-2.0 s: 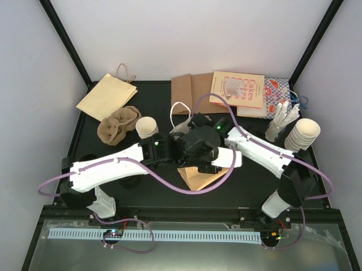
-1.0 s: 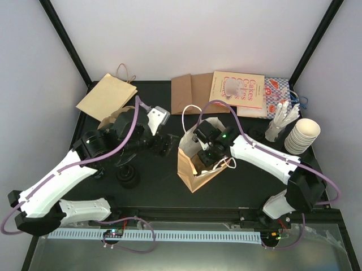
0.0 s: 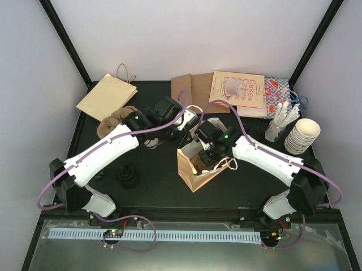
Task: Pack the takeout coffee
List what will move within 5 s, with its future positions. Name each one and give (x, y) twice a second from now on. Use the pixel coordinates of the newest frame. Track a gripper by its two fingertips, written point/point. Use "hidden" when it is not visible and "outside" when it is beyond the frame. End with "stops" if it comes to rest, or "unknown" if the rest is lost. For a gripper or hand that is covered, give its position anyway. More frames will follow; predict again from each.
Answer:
brown pulp cup carrier: (202, 162) (202, 163) (203, 163) (203, 163) (203, 163) (203, 163) hidden (199, 160) (197, 157) stops
robot's right gripper: (205, 159)/(210, 156) (206, 160)/(210, 157) (205, 157)/(209, 155) (203, 163)/(207, 160) (198, 170)/(213, 160) (195, 161)/(214, 149) (197, 156)/(216, 144) (199, 156)/(215, 141) (203, 155)/(216, 141) (207, 146)/(221, 128) (212, 146)/(215, 140)

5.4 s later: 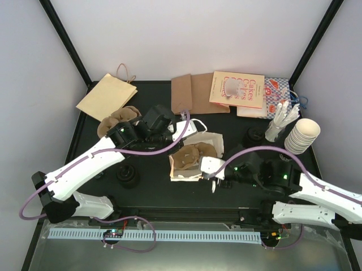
brown paper bag with white handles: (196, 157) (197, 165) (198, 169) (198, 169) (198, 169) (198, 168) (198, 167) (197, 169) (199, 170) (202, 175) (201, 175)
brown pulp cup carrier: (195, 155) (197, 160) (198, 162) (198, 162) (198, 162) (197, 161) (197, 159) (198, 161) (200, 162) (201, 172) (200, 173)
robot's left gripper: (185, 138)/(185, 138) (187, 151)/(187, 151) (189, 157)/(189, 157) (188, 156)/(188, 156) (188, 156)/(188, 156) (188, 156)/(188, 156) (187, 155)/(187, 155) (188, 154)/(188, 154) (189, 152)/(189, 152) (189, 158)/(189, 158) (188, 156)/(188, 156)
robot's right gripper: (203, 170)/(205, 163) (199, 199)/(199, 194) (200, 188)/(201, 182) (210, 181)/(211, 170) (207, 176)/(207, 176) (202, 175)/(202, 175) (208, 174)/(208, 174) (201, 171)/(201, 171) (196, 173)/(196, 173) (199, 170)/(199, 170) (200, 168)/(200, 168)

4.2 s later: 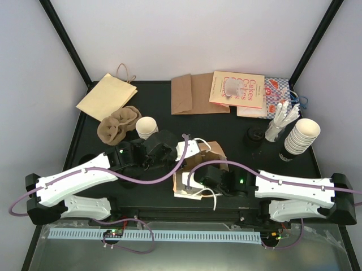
brown paper bag with white handles: (200, 170) (203, 178) (200, 173) (200, 176) (201, 180) (199, 184) (199, 185) (198, 185) (197, 186) (198, 188) (200, 184)
brown pulp cup carrier: (200, 162) (201, 177) (200, 171) (201, 169) (202, 171) (202, 172) hidden hidden hidden hidden (201, 173)
robot's left gripper: (189, 152)/(189, 152) (190, 160)/(190, 160) (187, 150)/(187, 150) (186, 151)/(186, 151) (190, 160)/(190, 160) (189, 163)/(189, 163) stops
robot's right gripper: (198, 174)/(198, 174) (199, 168)/(199, 168) (200, 168)/(200, 168) (195, 172)/(195, 172) (193, 177)/(193, 176) (195, 178)/(195, 178) (193, 185)/(193, 185) (193, 180)/(193, 180) (193, 184)/(193, 184) (194, 188)/(194, 188) (195, 181)/(195, 181)

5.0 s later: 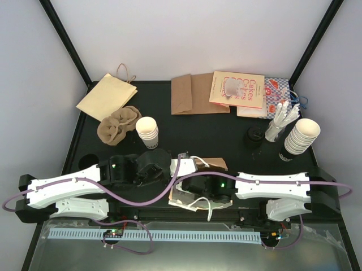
brown paper bag with white handles: (200, 183) (199, 179) (195, 177) (195, 178) (196, 176) (196, 176) (197, 172) (198, 168) (199, 158) (196, 154) (200, 133)
brown pulp cup carrier: (201, 173) (200, 169) (196, 168) hidden hidden hidden hidden (199, 165) (198, 161) (197, 159) (202, 140)
robot's left gripper: (188, 164)/(188, 164) (186, 152)/(186, 152) (184, 152)/(184, 152) (184, 158)/(184, 158) (185, 160)/(185, 160) (186, 163)/(186, 163) (186, 161)/(186, 161) (187, 147)/(187, 147) (185, 137)/(185, 137) (185, 135)/(185, 135) (183, 117)/(183, 117)
robot's right gripper: (195, 181)/(195, 181) (194, 177)/(194, 177) (190, 182)/(190, 182) (191, 185)/(191, 185) (195, 175)/(195, 175) (196, 174)/(196, 174) (195, 173)/(195, 173) (194, 167)/(194, 167) (196, 153)/(196, 153) (204, 127)/(206, 125) (218, 92)/(245, 80)

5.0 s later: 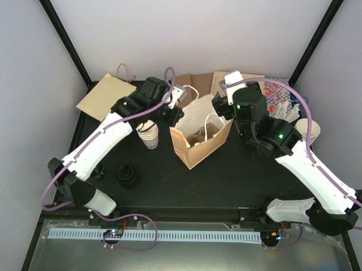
brown paper bag with white handles: (200, 132) (195, 122) (191, 114) stops
short stack of white cups: (148, 133) (148, 133) (148, 133) (148, 133) (148, 133) (147, 132) (146, 129) (143, 129) (142, 136) (142, 139) (140, 139)
single white paper cup: (147, 129) (147, 129) (147, 129) (147, 129) (147, 129) (147, 128) (145, 125) (141, 125) (140, 131) (140, 134) (137, 128)
robot's left gripper: (182, 115)/(182, 115) (172, 102)/(172, 102) (165, 98)/(178, 95) (140, 105)/(154, 106) (144, 125)/(158, 128) (150, 126)/(156, 127) (152, 128)/(152, 128) (150, 126)/(150, 126) (149, 131)/(149, 131) (147, 132)/(147, 132) (145, 124)/(145, 124)
robot's right gripper: (219, 93)/(247, 82) (240, 107)/(269, 105) (240, 118)/(267, 115) (238, 124)/(266, 122) (236, 132)/(262, 129) (236, 133)/(262, 130) (236, 133)/(262, 130) (231, 136)/(257, 132) stops

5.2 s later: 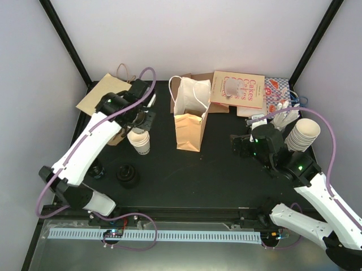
single white paper cup: (136, 123) (168, 149) (196, 172) stops
robot's left gripper: (144, 120)/(144, 120) (160, 159)/(160, 159) (198, 170)/(198, 170) (203, 174)/(206, 176) (191, 155)/(208, 168) (132, 138)/(155, 143) (127, 138)/(149, 142) (131, 138)/(152, 144) stops
robot's right gripper: (231, 136)/(256, 133) (230, 142)/(254, 138) (244, 138)/(268, 142) (243, 138)/(266, 144) (244, 133)/(267, 138) (241, 128)/(263, 133) (247, 127)/(268, 133) (248, 125)/(266, 132) stops

